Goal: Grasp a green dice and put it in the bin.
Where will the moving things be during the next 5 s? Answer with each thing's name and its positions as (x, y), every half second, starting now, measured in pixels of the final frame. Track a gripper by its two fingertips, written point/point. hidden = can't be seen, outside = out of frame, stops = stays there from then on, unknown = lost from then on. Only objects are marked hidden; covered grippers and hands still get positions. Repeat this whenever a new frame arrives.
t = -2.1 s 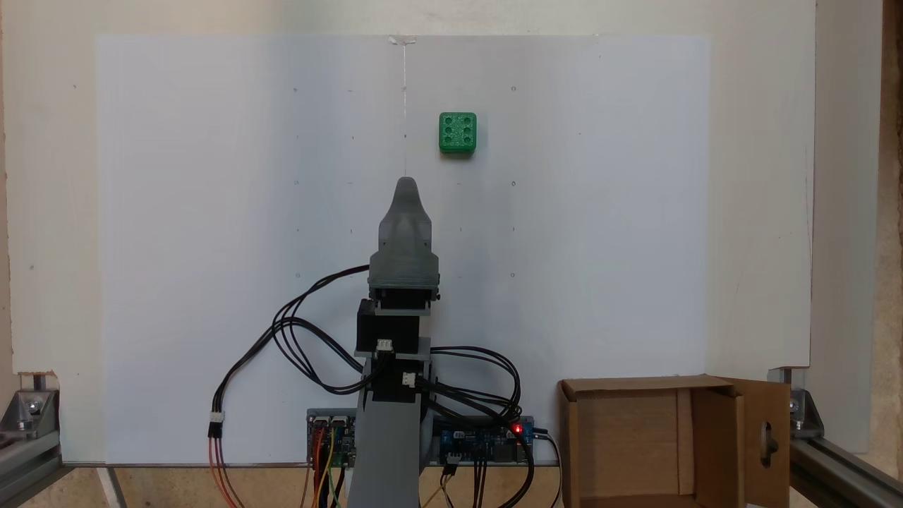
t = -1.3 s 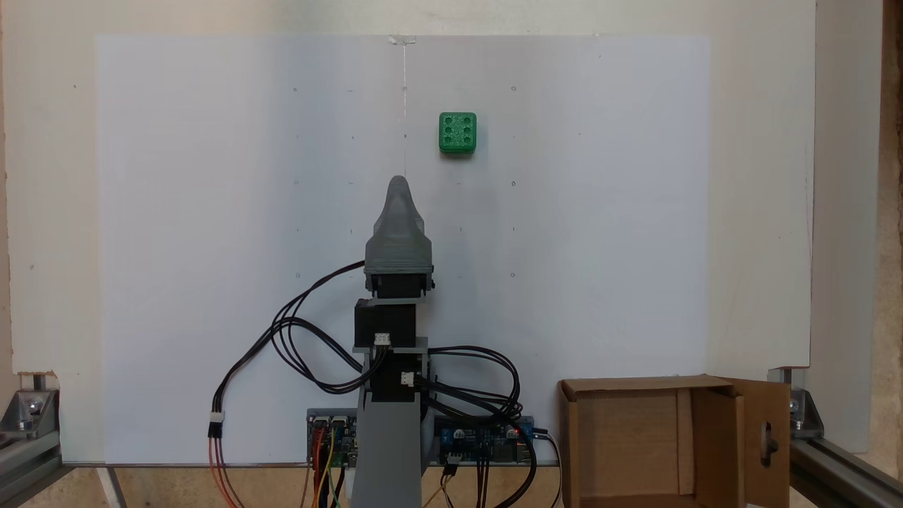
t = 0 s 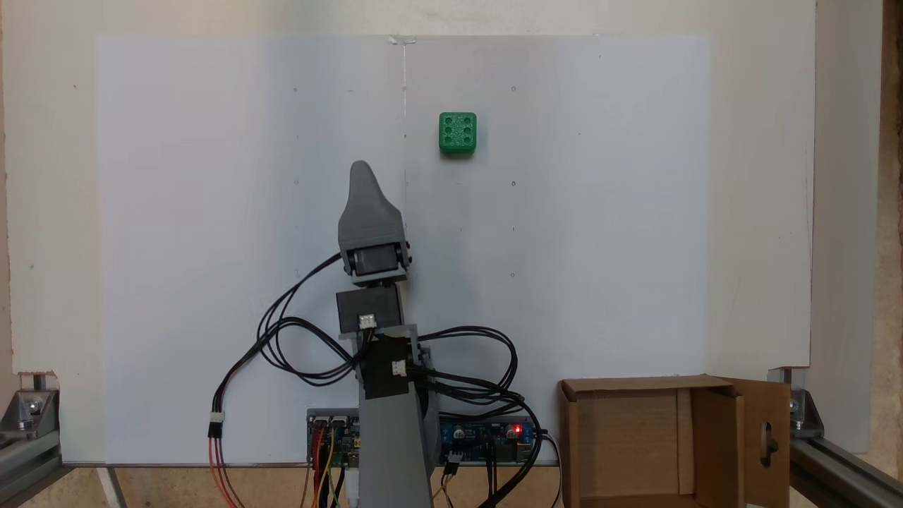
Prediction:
gripper: (353, 160)/(357, 171) (396, 130)/(394, 170) (410, 165)/(403, 224) (445, 131)/(429, 197) (477, 104)/(467, 170) (469, 104)/(466, 170) (469, 105)/(465, 166) (471, 92)/(465, 153) (470, 85)/(462, 145) stops

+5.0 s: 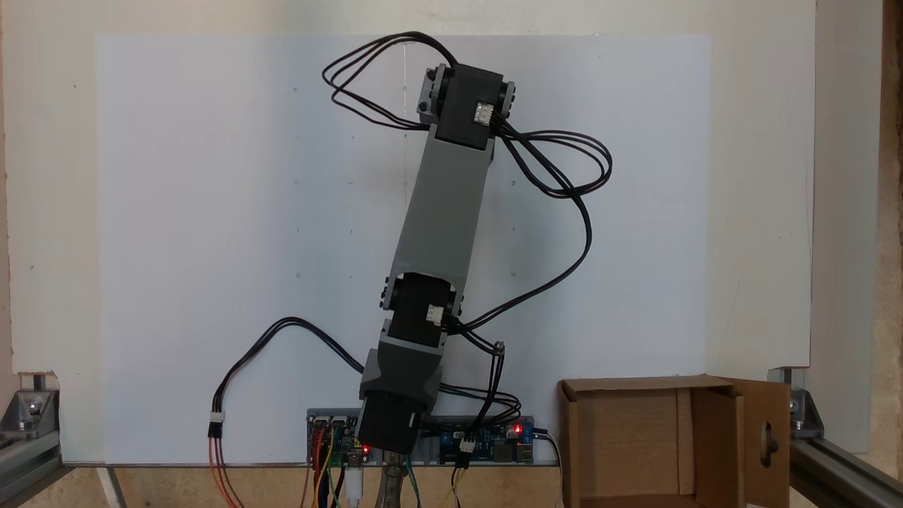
gripper: (464, 82)/(458, 140) (465, 77)/(459, 134) (462, 90)/(457, 145) (463, 94)/(457, 148) (464, 93)/(458, 146) (463, 94)/(458, 145) (464, 93)/(459, 142) (463, 102)/(458, 145) (461, 106)/(458, 142) (460, 111)/(457, 137) (456, 124)/(453, 151)

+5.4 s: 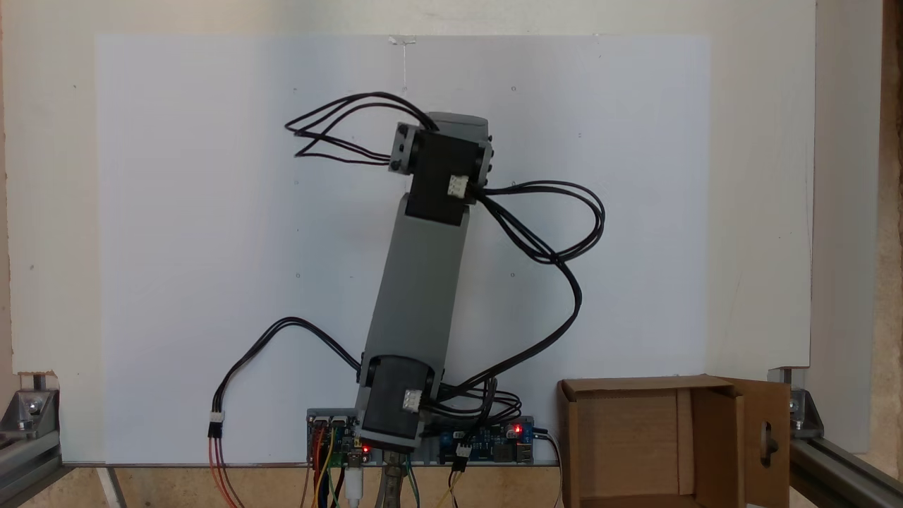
green dice: hidden hidden (684, 402) hidden hidden hidden hidden hidden (650, 480) stops
gripper: (450, 120)/(446, 152) (489, 131)/(480, 164) (706, 331)/(674, 347) (727, 484)/(693, 485) (723, 471)/(671, 476) (795, 388)/(721, 401) (570, 86)/(533, 150) (380, 67)/(385, 131) (387, 118)/(392, 161) (394, 138)/(397, 165) (393, 178)/(397, 183)

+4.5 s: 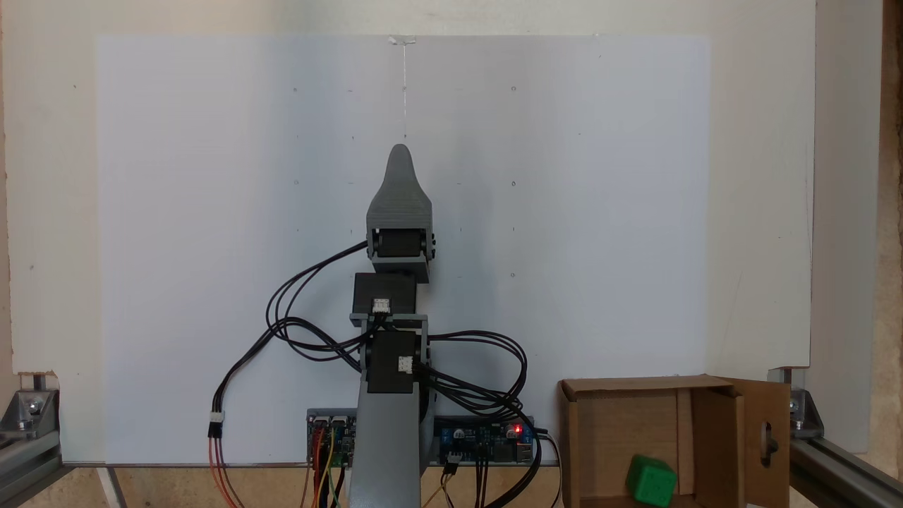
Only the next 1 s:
gripper: (394, 138)/(397, 165) (393, 178)/(397, 183) (401, 196)/(405, 190)

